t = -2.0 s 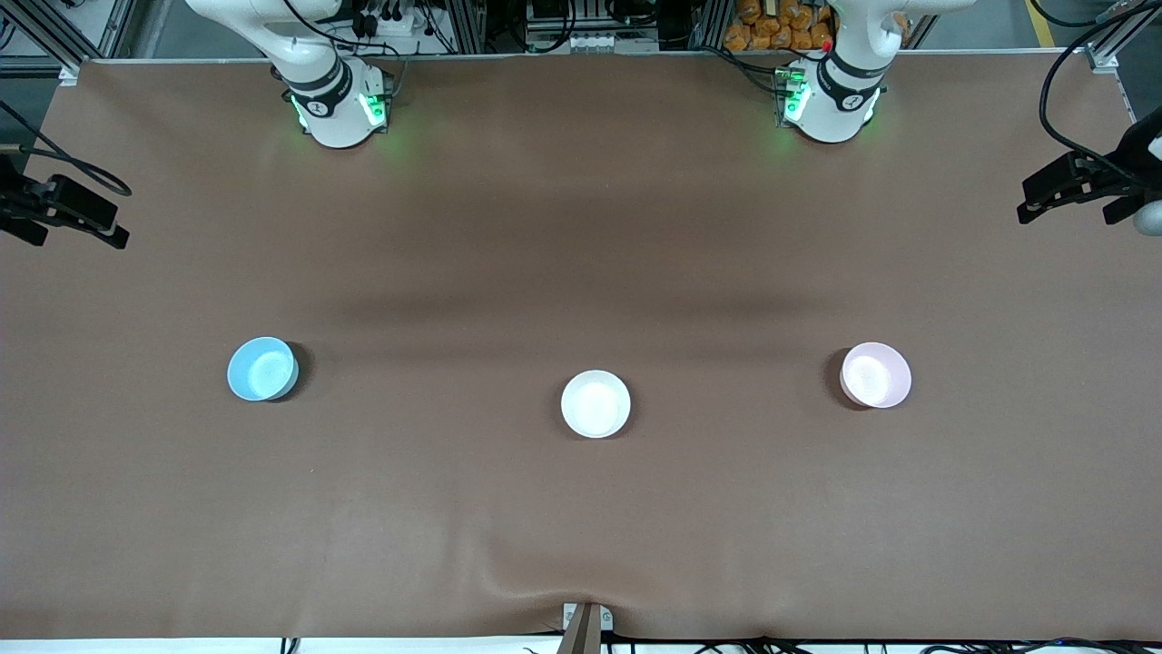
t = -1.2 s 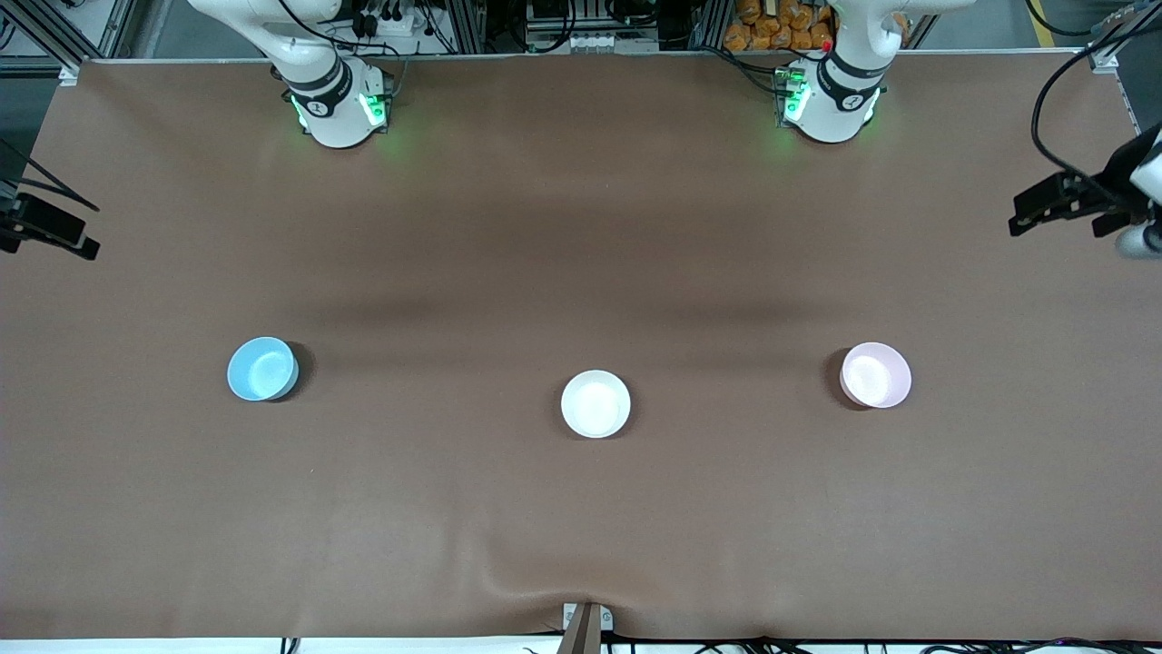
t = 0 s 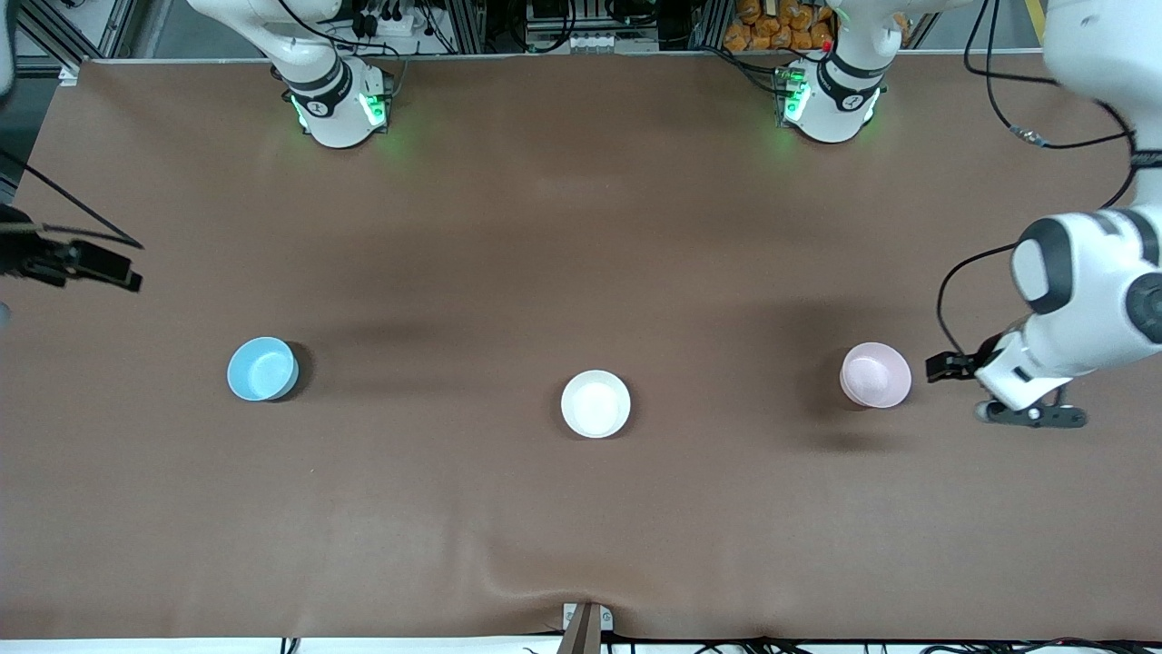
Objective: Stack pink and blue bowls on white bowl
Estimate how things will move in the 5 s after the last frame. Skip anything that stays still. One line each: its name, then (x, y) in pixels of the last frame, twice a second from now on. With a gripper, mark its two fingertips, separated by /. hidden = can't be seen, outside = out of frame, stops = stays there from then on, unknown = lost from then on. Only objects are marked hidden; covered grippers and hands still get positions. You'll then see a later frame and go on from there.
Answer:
pink bowl: (875, 374) (875, 374) (868, 378) (860, 382) (839, 386) (741, 390) (645, 394) (611, 399) (598, 404) stops
robot's left gripper: (932, 376)/(982, 378) (896, 385)/(934, 388) (899, 383)/(919, 384) (903, 382)/(905, 382) (882, 389)/(883, 389) (786, 400)/(788, 400) (677, 390)/(678, 390) (626, 397)/(627, 397) (625, 401)/(626, 401) (625, 399)/(626, 399) (614, 402)/(642, 401)
robot's right gripper: (69, 281)/(137, 285) (123, 321)/(187, 323) (138, 324)/(201, 324) (168, 346)/(229, 345) (166, 350)/(227, 345) (162, 358)/(224, 353) (171, 366)/(230, 363) (188, 415)/(241, 407) (205, 411)/(254, 401) (200, 402)/(247, 388) (210, 392)/(248, 375)

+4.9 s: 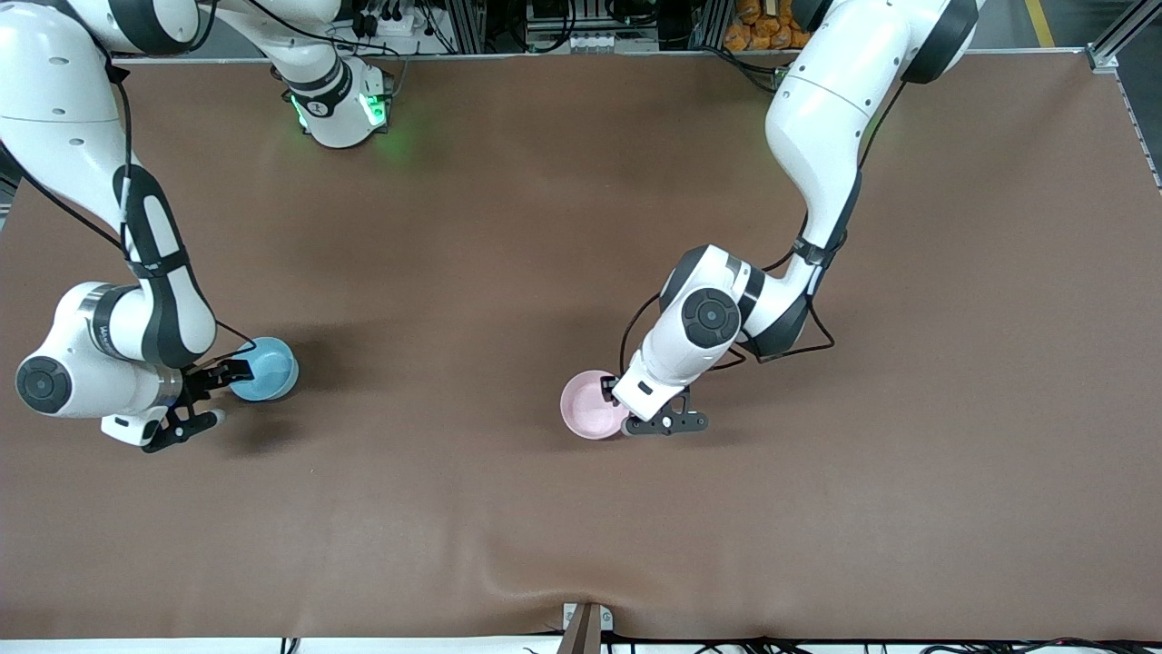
blue bowl: (263, 369) (265, 369) (269, 389) (352, 380) (474, 376) (554, 403) (567, 403) (581, 403) (586, 401) stops
robot's left gripper: (615, 401)/(638, 399) (656, 427)/(707, 421) (755, 429)/(809, 417) (869, 397)/(929, 386) (972, 310)/(1042, 307) (1009, 224)/(1085, 226) (1028, 203)/(1105, 205) (1016, 210)/(1092, 210) stops
robot's right gripper: (205, 393)/(247, 374) (235, 384)/(243, 381) (239, 402)/(240, 402) (319, 393)/(320, 393) (446, 380)/(447, 380) (524, 400)/(526, 400) (542, 399)/(543, 399) (555, 391)/(556, 391) (560, 388)/(561, 388) (573, 378)/(574, 379) (566, 380)/(571, 383)

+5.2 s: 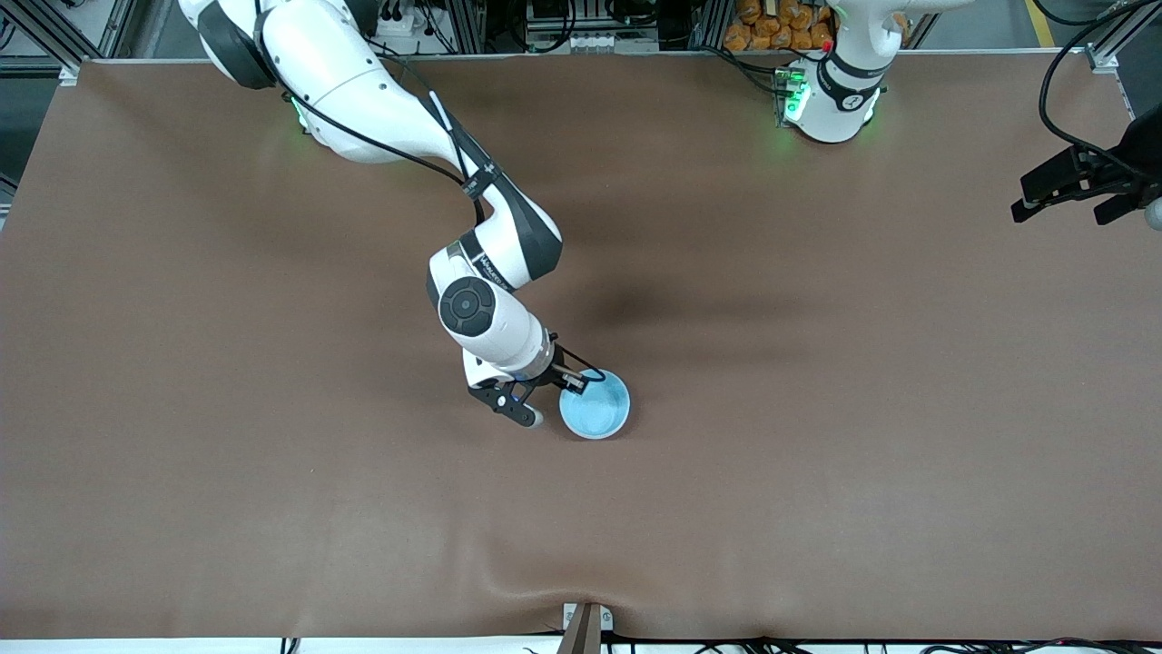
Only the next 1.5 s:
robot's right gripper: (559, 379)/(578, 389) (453, 404)/(502, 422) (272, 384)/(327, 389) (119, 295)/(179, 289)

